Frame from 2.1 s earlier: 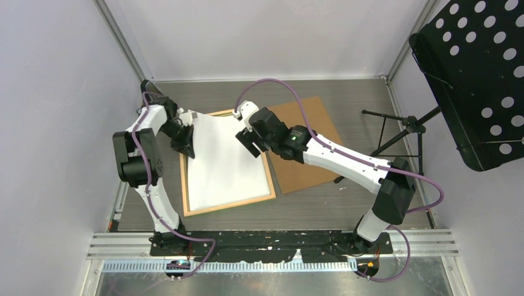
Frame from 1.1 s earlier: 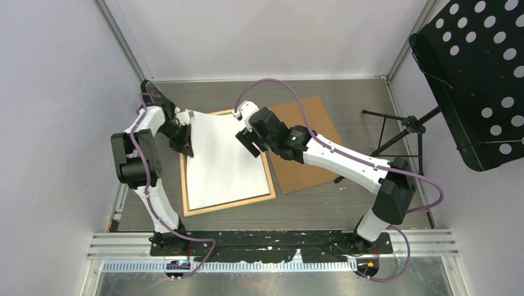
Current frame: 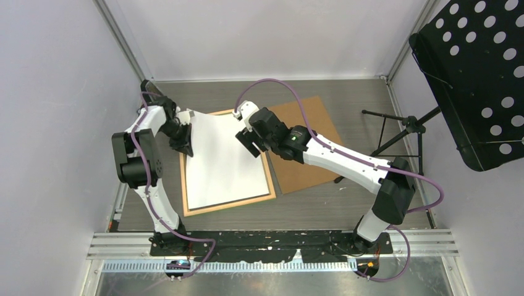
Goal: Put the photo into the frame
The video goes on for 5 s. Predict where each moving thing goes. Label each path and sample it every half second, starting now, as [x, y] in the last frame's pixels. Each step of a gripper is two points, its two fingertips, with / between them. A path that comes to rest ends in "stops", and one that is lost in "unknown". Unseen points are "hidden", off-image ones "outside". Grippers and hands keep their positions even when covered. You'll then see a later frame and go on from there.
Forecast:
robot's left gripper: [192, 155]/[193, 155] [190, 156]/[194, 155] [187, 158]/[194, 157] [184, 158]/[192, 158] [181, 154]/[194, 154] [207, 160]/[220, 161] [209, 163]/[221, 164] [207, 165]/[220, 167] [206, 165]/[220, 167] [205, 157]/[219, 159] [234, 138]/[252, 143]
robot's right gripper: [252, 144]/[267, 128] [252, 144]/[267, 128] [252, 144]/[267, 128] [252, 145]/[268, 129] [253, 143]/[269, 128] [270, 135]/[287, 123] [277, 130]/[295, 119] [279, 129]/[297, 118] [281, 128]/[299, 117] [298, 123]/[317, 115] [315, 127]/[333, 123]

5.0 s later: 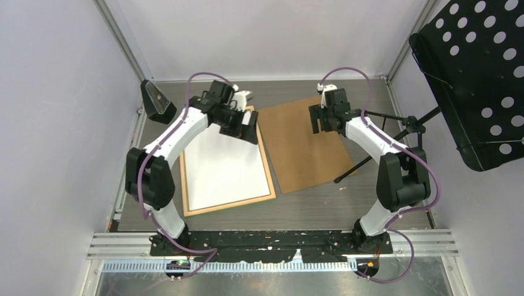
robot's left gripper: [239, 137]/[257, 142] [271, 155]/[289, 157] [272, 153]/[290, 154] [269, 155]/[287, 156] [264, 153]/[283, 154] [266, 153]/[285, 153] [268, 154]/[287, 153] [270, 155]/[289, 152] [270, 155]/[289, 151] [268, 153]/[286, 149] [264, 152]/[283, 147]
robot's right gripper: [316, 128]/[335, 124] [322, 131]/[341, 128] [322, 132]/[340, 130] [323, 133]/[341, 130] [323, 134]/[341, 132] [324, 131]/[341, 129] [324, 134]/[341, 133] [323, 132]/[338, 132] [323, 132]/[336, 131] [320, 123]/[332, 122] [319, 122]/[330, 119]

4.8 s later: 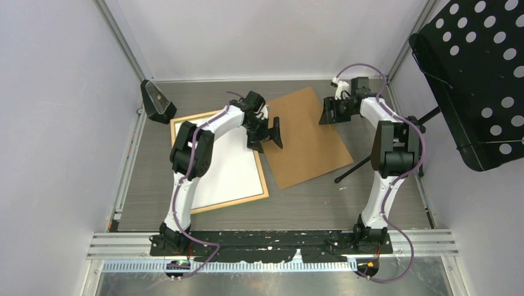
brown backing board: [301, 137] [301, 133] [300, 130] [299, 130] [297, 129] [297, 130] [297, 128] [297, 127] [296, 127] [294, 124] [287, 121]
robot's left gripper: [264, 152]/[283, 147] [264, 152]/[283, 148] [264, 152]/[283, 148] [264, 152]/[282, 148] [264, 152]/[282, 149] [266, 155]/[283, 151] [269, 156]/[285, 151] [269, 156]/[285, 151] [261, 140]/[277, 136] [248, 124]/[264, 117] [260, 106]/[270, 89]
robot's right gripper: [319, 124]/[330, 122] [319, 115]/[329, 111] [316, 111]/[324, 107] [315, 111]/[321, 107] [313, 110]/[318, 107] [304, 118]/[307, 118] [302, 114]/[307, 113] [302, 113]/[305, 112] [300, 114]/[302, 114] [300, 109]/[301, 109] [283, 112]/[284, 111]

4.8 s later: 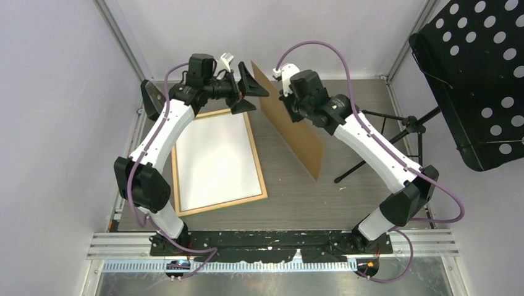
brown backing board: [289, 122] [281, 120] [274, 119] [277, 129] [278, 131] [277, 130] [273, 131] [268, 131] [269, 132] [265, 133] [248, 137]
robot's left gripper: [256, 107]/[268, 94] [256, 106]/[264, 87] [253, 117]/[261, 98] [254, 120]/[261, 102] [257, 120]/[260, 111] [258, 117]/[258, 115] [258, 117]/[258, 116] [255, 123]/[255, 123] [249, 124]/[250, 124] [242, 126]/[242, 126] [222, 133]/[222, 133]
robot's right gripper: [289, 110]/[290, 109] [278, 118]/[279, 117] [273, 116]/[273, 116] [267, 122]/[267, 121] [266, 126]/[267, 125] [266, 125]/[267, 124] [262, 132]/[269, 120] [258, 141]/[269, 123] [255, 138]/[269, 119] [284, 121]/[303, 109] [288, 121]/[305, 113]

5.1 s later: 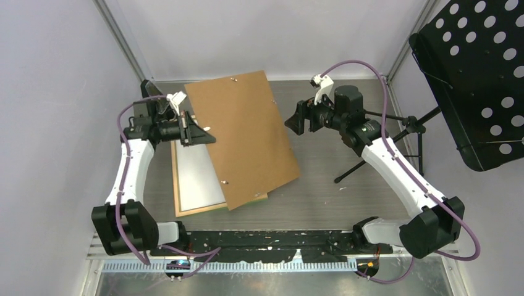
brown backing board: [243, 138] [223, 145] [220, 144] [219, 145] [220, 145] [221, 144] [222, 143] [224, 141] [227, 139] [231, 135] [235, 136]
robot's left gripper: [215, 138]/[215, 138] [195, 144]/[195, 144] [191, 145]/[191, 145] [192, 147]/[192, 147] [192, 148]/[192, 148] [193, 148]/[193, 148] [191, 146]/[191, 146] [189, 145]/[189, 145] [190, 142]/[190, 142] [194, 139]/[194, 139] [199, 138]/[199, 138]
robot's right gripper: [286, 123]/[302, 115] [285, 127]/[299, 120] [270, 136]/[281, 130] [261, 139]/[270, 133] [258, 143]/[265, 137] [255, 144]/[259, 140] [262, 138]/[264, 135] [266, 137]/[267, 134] [270, 137]/[271, 134] [273, 138]/[273, 136] [273, 141]/[273, 139]

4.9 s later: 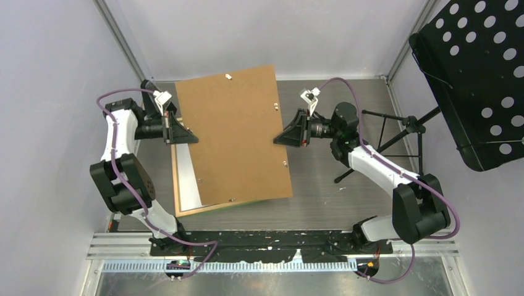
brown backing board: [235, 136] [238, 138] [239, 139] [239, 137] [242, 138] [242, 134] [231, 131] [222, 137] [218, 144] [215, 148] [215, 149]
robot's left gripper: [198, 138]/[198, 138] [202, 139]/[202, 139] [202, 140]/[202, 140] [199, 141]/[202, 141] [184, 135]/[191, 136] [171, 137]/[181, 138] [166, 141]/[181, 140] stops
robot's right gripper: [273, 141]/[273, 139] [270, 145]/[270, 143] [269, 146]/[269, 145] [268, 143]/[268, 143] [270, 142]/[270, 142] [266, 135]/[266, 135] [253, 128]/[253, 128] [244, 131]/[244, 131] [238, 137]/[238, 138] [236, 140]/[236, 140] [234, 141]/[235, 141]

